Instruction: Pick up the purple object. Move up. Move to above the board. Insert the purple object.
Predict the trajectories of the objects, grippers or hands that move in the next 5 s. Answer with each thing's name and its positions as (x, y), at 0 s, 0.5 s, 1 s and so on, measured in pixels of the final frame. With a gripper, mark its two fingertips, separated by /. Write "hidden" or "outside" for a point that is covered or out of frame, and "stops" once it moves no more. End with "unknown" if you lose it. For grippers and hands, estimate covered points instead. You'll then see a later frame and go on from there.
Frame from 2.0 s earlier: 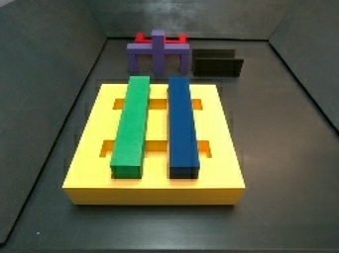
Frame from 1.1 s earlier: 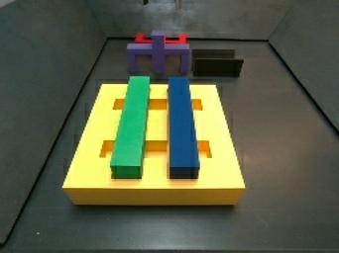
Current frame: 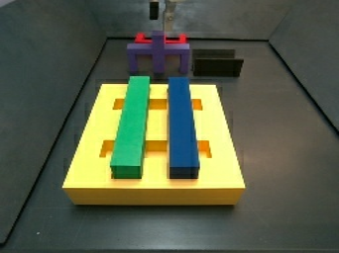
purple three-legged block: (158, 53) (158, 53) (158, 53) (158, 53) (159, 52) (161, 51) (163, 49) (164, 36) hidden hidden hidden
white robot gripper: (168, 31)/(154, 19) (162, 44)/(157, 30) (156, 53)/(158, 38) (155, 55)/(158, 41) (156, 53)/(158, 42) (157, 50)/(158, 43) (160, 47)/(161, 42) (161, 34)/(161, 29) outside outside outside

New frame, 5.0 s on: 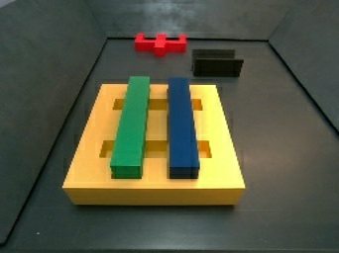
purple three-legged block: hidden (135, 2) (144, 2) (157, 3) (153, 5) (144, 10) (152, 16) (157, 23) (156, 29) (134, 36) (141, 72)
white robot gripper: outside outside outside outside outside outside outside (165, 2)/(155, 0) (150, 15)/(146, 8) (122, 28)/(124, 20) (129, 71)/(131, 60)

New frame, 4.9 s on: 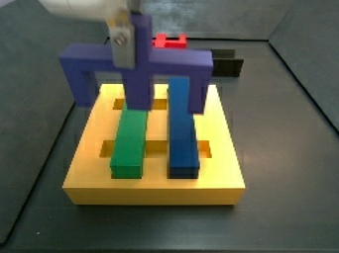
purple three-legged block: (137, 69) (156, 85) (160, 96) (165, 104) (163, 106) (160, 107) (156, 108) (158, 107) (159, 105) (161, 102) (159, 106)
white robot gripper: (124, 68)/(127, 57) (146, 83)/(148, 71) (151, 95)/(153, 83) (157, 103)/(159, 91) (156, 105)/(158, 94) (152, 107)/(154, 95) (149, 108)/(151, 97) (151, 107)/(153, 96) (152, 105)/(153, 94) (154, 102)/(155, 91) (152, 106)/(154, 95)

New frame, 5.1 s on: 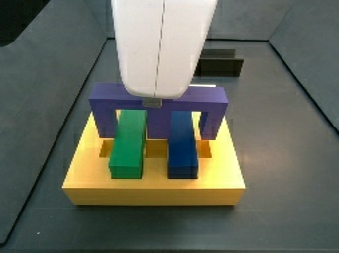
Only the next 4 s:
purple three-legged block: (158, 107) (159, 100) (158, 104) (157, 113) (159, 121) (155, 126) (152, 129) stops
white robot gripper: (151, 107)/(153, 96) (153, 99)/(154, 88) (151, 104)/(153, 93) (151, 113)/(153, 101) (153, 121)/(154, 110) (147, 125)/(148, 114) (143, 128)/(144, 117) stops

